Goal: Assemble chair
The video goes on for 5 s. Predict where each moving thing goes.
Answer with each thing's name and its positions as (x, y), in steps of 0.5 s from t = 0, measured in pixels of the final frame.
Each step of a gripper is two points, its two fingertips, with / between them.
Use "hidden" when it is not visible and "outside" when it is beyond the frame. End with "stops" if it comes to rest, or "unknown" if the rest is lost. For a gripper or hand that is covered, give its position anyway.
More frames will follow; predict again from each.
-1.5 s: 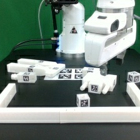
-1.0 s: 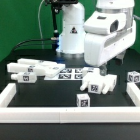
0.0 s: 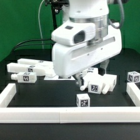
white cube chair nut: (83, 101) (82, 101) (81, 101) (76, 100) (57, 97) (41, 98) (41, 98) (45, 97) stops
gripper: (81, 85)/(99, 76) (74, 89)/(96, 82) (70, 104)/(92, 97) (68, 105)/(82, 100) (62, 100)/(71, 97) (34, 99)/(44, 96) (31, 100)/(47, 96) (44, 90)/(66, 86) (54, 90)/(77, 86) (64, 84)/(87, 80) (69, 81)/(92, 80)

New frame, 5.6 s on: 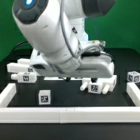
white chair seat with pegs: (99, 83) (99, 83) (99, 83) (99, 83) (99, 83) (99, 83) (99, 80) (102, 64) (103, 67) (104, 74) (105, 80)
gripper: (70, 81)/(92, 81) (70, 81)/(91, 83) (67, 81)/(87, 85) (70, 85)/(89, 88) (71, 85)/(91, 88) (76, 86)/(86, 88) (79, 86)/(83, 87) (80, 71)/(83, 71) (84, 62)/(88, 62) (87, 49)/(91, 48) (84, 56)/(89, 55)

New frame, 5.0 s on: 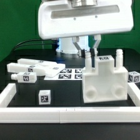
white chair seat with pegs: (105, 80) (109, 88) (110, 84) (121, 96) (122, 97) (122, 98) (122, 98) (122, 98) (122, 98) (122, 97) (120, 97)
gripper: (84, 56)/(89, 55) (90, 64)/(95, 64) (91, 60)/(96, 60) (98, 70)/(103, 70) (105, 75)/(110, 75) (98, 72)/(118, 70) (97, 70)/(127, 66) (93, 83)/(124, 82) (94, 88)/(124, 89) (89, 90)/(116, 91) (88, 89)/(115, 91)

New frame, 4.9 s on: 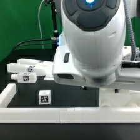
white chair seat with pegs: (121, 97) (117, 96) (116, 93) (118, 84) (116, 86) (116, 93) (117, 100) stops
gripper: (88, 89)/(114, 90) (88, 90)/(114, 92) (94, 90)/(108, 91) (95, 76)/(108, 76) (97, 83)/(111, 82) (98, 94)/(111, 94) (97, 100)/(109, 100) (95, 101)/(113, 101) (95, 87)/(119, 86) (94, 84)/(118, 84) (93, 74)/(116, 73)

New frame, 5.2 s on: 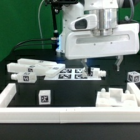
white threaded chair leg: (93, 73) (93, 73) (93, 73) (93, 73) (93, 73) (93, 73) (93, 73) (93, 73) (95, 74) (98, 74) (96, 76)
gripper: (91, 73)/(113, 71) (90, 73)/(109, 69) (94, 70)/(109, 66) (93, 64)/(108, 59) (94, 66)/(107, 61) (93, 68)/(103, 63) (89, 72)/(99, 66) (85, 77)/(95, 72) (94, 76)/(97, 74) (98, 76)/(98, 73) (99, 78)/(94, 75)

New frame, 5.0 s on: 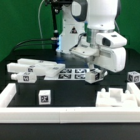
white threaded chair leg: (96, 76) (93, 77) (92, 77) stops
gripper: (99, 78)/(94, 75) (97, 78)/(90, 76) (97, 78)/(87, 76) (104, 76)/(92, 69) (101, 76)/(95, 69) (97, 75)/(103, 70) (93, 74)/(107, 71) (88, 74)/(108, 73) (82, 74)/(101, 76) (79, 75)/(98, 76) (81, 72)/(100, 74)

